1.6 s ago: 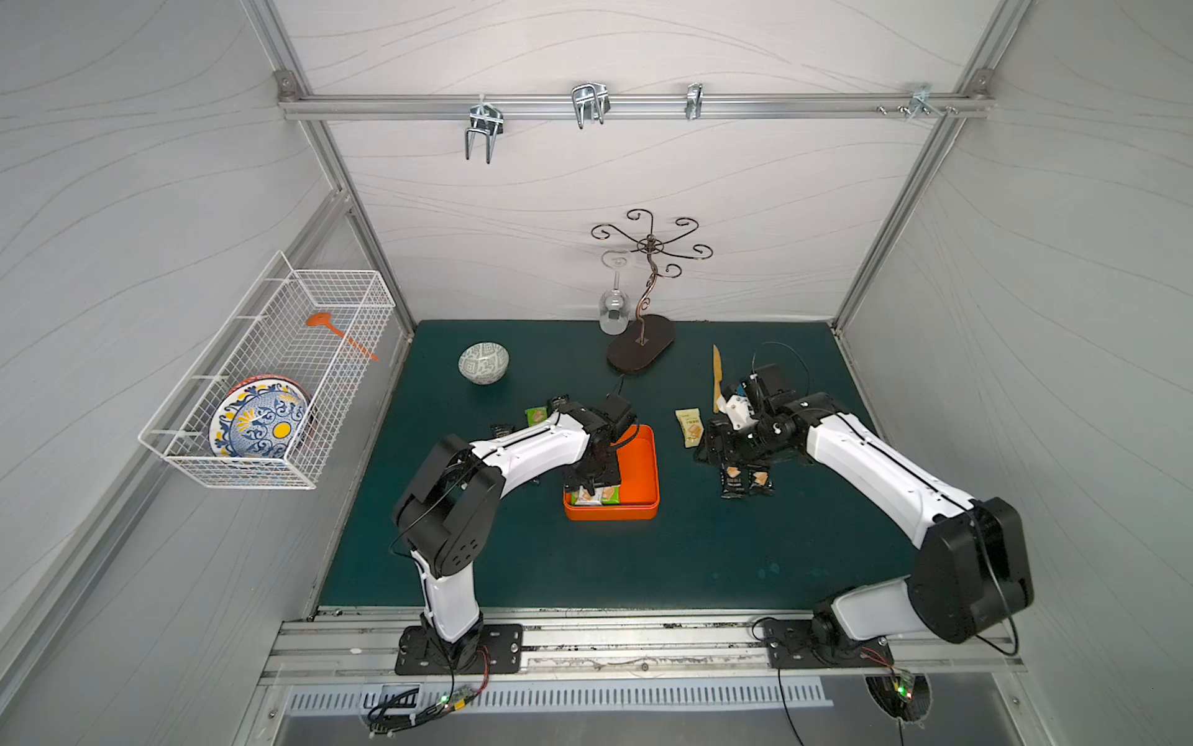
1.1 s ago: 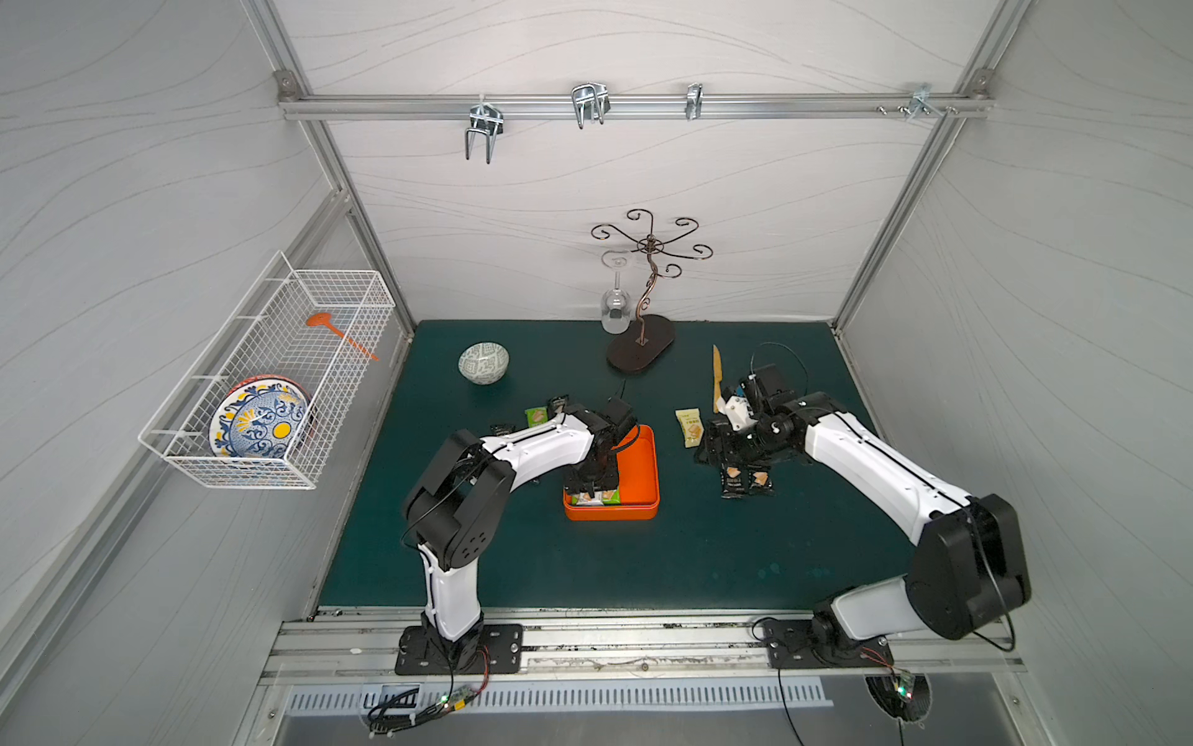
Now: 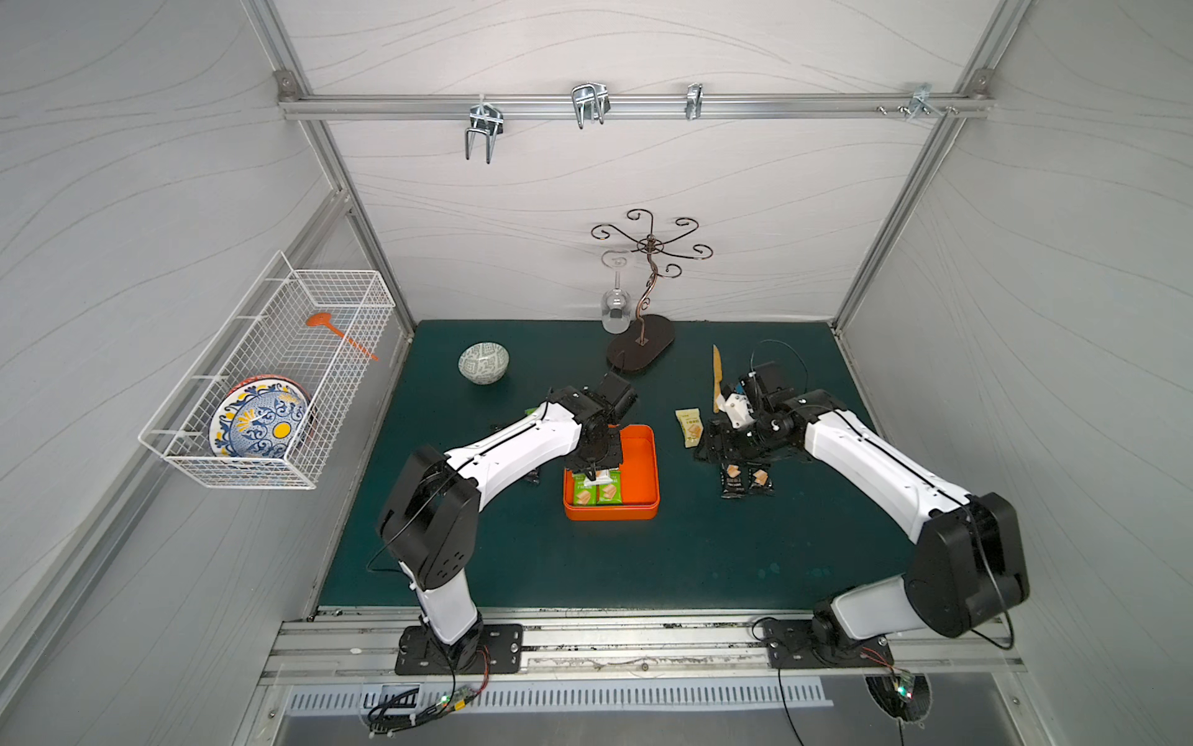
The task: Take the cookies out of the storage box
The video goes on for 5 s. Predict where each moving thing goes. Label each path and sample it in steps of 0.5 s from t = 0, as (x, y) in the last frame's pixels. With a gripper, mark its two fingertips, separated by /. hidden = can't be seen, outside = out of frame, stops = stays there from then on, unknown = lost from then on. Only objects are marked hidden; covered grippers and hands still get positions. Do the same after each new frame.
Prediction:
white cookie packet: (598, 474) (560, 488) (521, 503) (507, 506) stops
left gripper: (589, 474)/(596, 476) (551, 489)/(559, 490) (513, 505)/(522, 504) (492, 511)/(514, 506) (486, 495)/(512, 492) (525, 485)/(551, 484) (562, 488)/(586, 486) (573, 492)/(594, 490) (570, 481)/(591, 481) (585, 476)/(606, 474) (585, 487)/(608, 485)

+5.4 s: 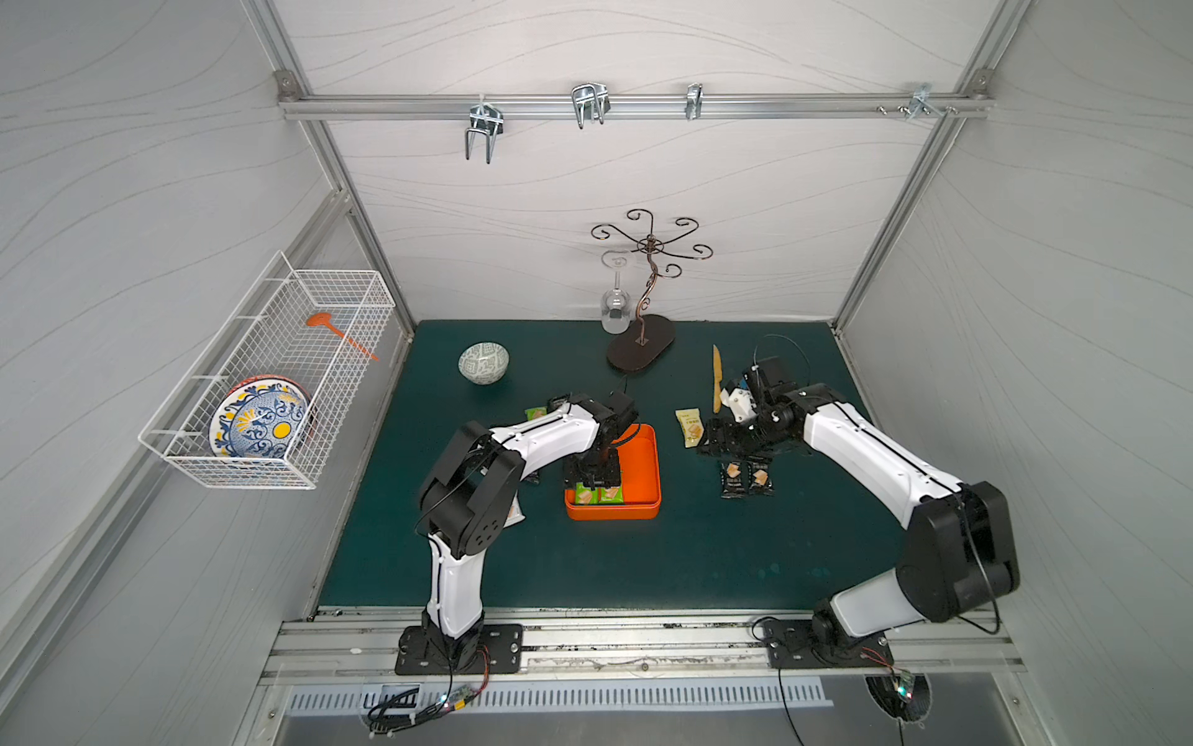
green cookie packet: (585, 489) (593, 487) (593, 487) (593, 487) (594, 487) (595, 480) (593, 463) (543, 468) (488, 477) (479, 476) (479, 476)
left gripper: (585, 489)/(606, 487) (595, 477)/(615, 474) (585, 483)/(606, 481) (586, 485)/(603, 485) (589, 486)/(601, 486) (591, 479)/(599, 479) (586, 461)/(593, 461) (537, 465)/(545, 464) (483, 474)/(492, 472) (472, 474)/(481, 470) (464, 476)/(488, 468)

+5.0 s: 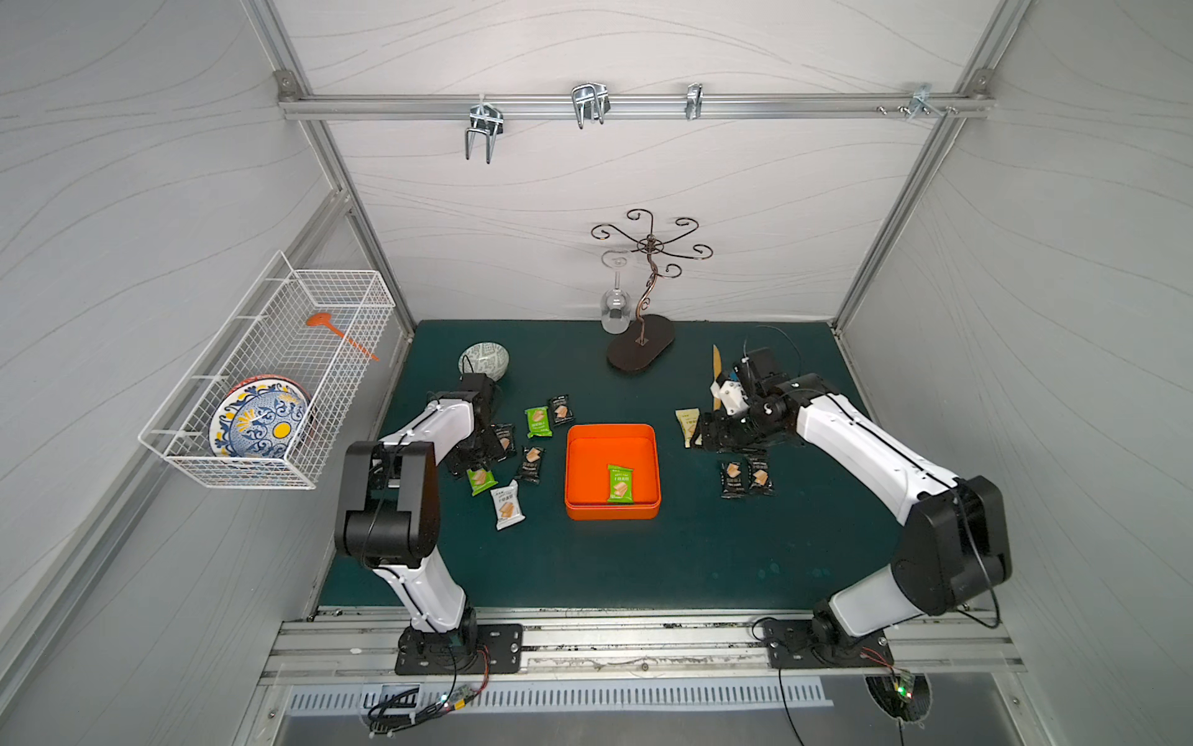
green cookie packet: (621, 485) (621, 485) (621, 485) (621, 485) (621, 485) (623, 485) (621, 474) (650, 452) (689, 460) (700, 475) (698, 479)
left gripper: (464, 476)/(488, 468) (479, 468)/(503, 463) (501, 481)/(526, 470) (505, 484)/(530, 471) (508, 485)/(532, 472) (509, 485)/(533, 472) (509, 485)/(533, 472) (508, 485)/(532, 472) (503, 486)/(527, 473) stops
right gripper: (692, 442)/(708, 451) (632, 466)/(647, 477) (604, 483)/(626, 481) (605, 487)/(630, 484) (608, 489)/(633, 486) (615, 489)/(630, 487) (615, 475)/(625, 475) (644, 452)/(654, 452) (685, 460)/(694, 460) (695, 476)/(704, 476) (686, 481)/(708, 481)

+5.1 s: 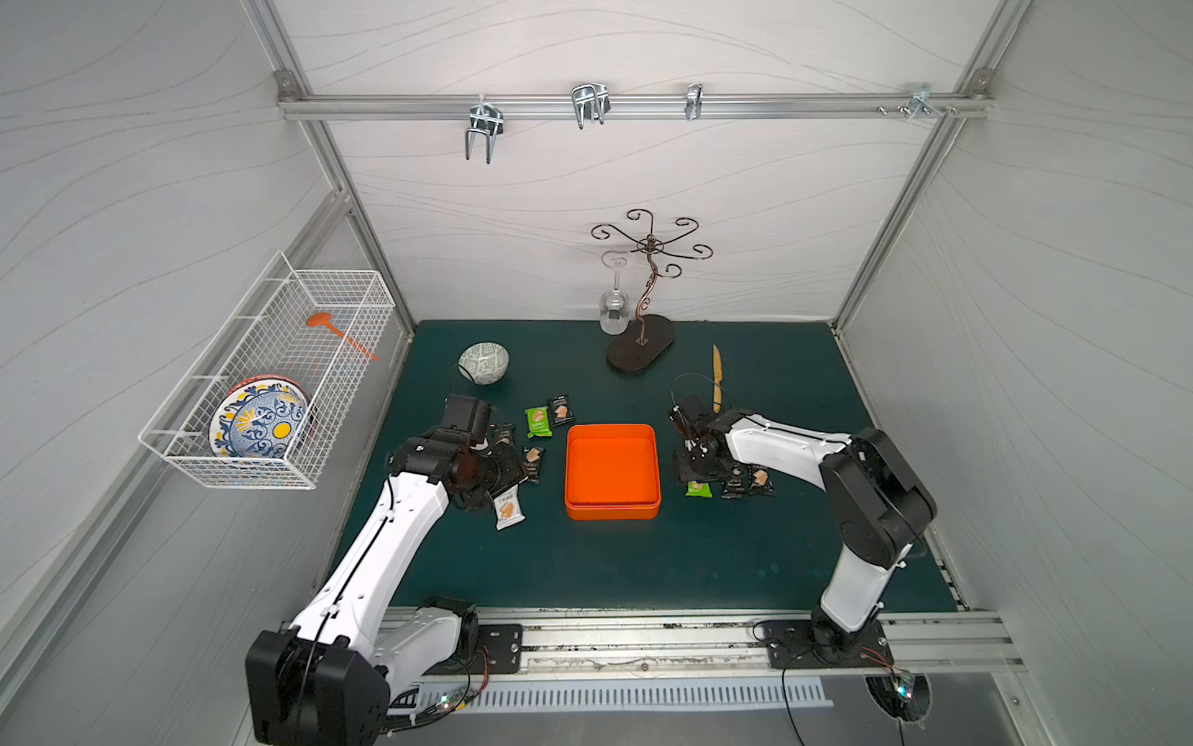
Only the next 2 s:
left gripper: (496, 490)/(522, 477) (475, 457)/(500, 446) (474, 459)/(500, 453) (483, 448)/(509, 442) (487, 448)/(513, 442)
right gripper: (684, 481)/(710, 481) (738, 429)/(757, 436) (777, 448)/(792, 459) (756, 440)/(771, 452) (753, 436)/(768, 449)

